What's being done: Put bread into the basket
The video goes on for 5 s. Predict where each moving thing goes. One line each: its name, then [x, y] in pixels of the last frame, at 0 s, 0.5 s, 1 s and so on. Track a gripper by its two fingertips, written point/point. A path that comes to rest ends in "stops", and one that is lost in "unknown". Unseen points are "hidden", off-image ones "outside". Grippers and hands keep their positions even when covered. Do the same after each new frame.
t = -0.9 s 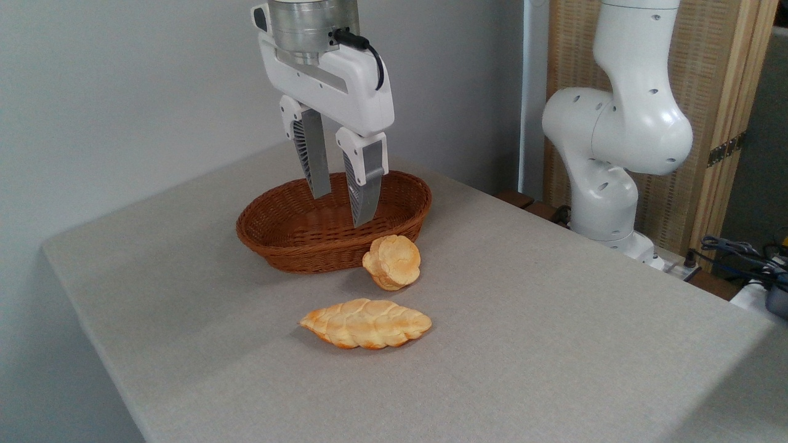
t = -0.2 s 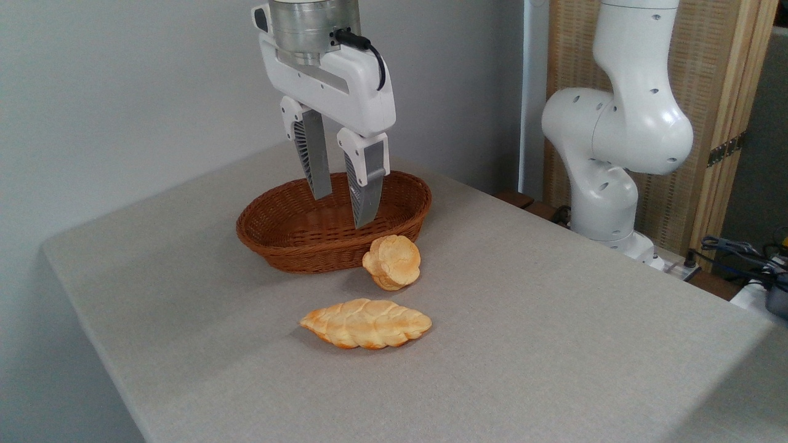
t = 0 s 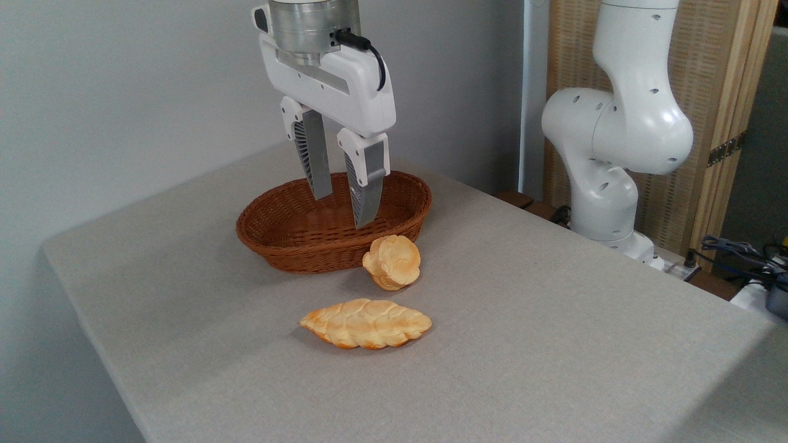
round bread roll: [393, 262] [393, 262] [393, 262] [393, 262] [394, 262] [396, 262] [399, 262] [405, 263] [401, 248] [389, 222] [378, 196]
robot gripper: [324, 196]/[363, 225] [331, 208]/[374, 234] [335, 235]/[382, 254] [338, 262]/[390, 274] [350, 268]/[402, 280] [365, 270]/[415, 283] [373, 271]/[422, 284] [383, 272]/[417, 283] [381, 256]/[406, 265] [370, 229]/[392, 237] [359, 201]/[378, 209]

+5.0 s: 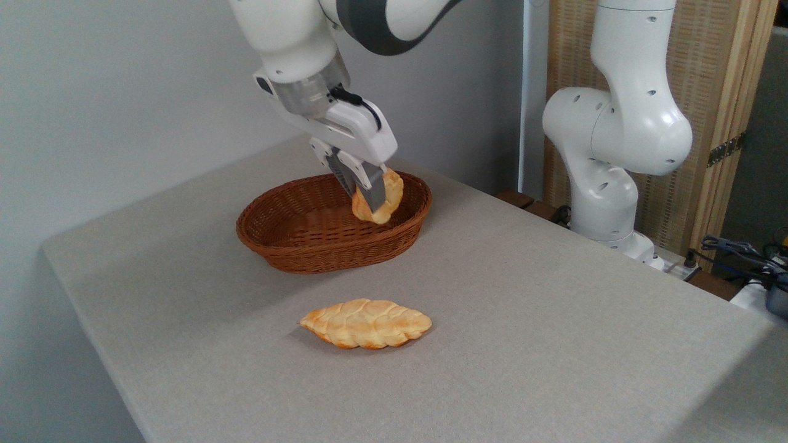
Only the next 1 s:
round bread roll: [378, 196] [362, 203] [345, 210]
robot gripper: [359, 201]/[378, 209] [347, 206]/[360, 215] [335, 211]/[342, 220]

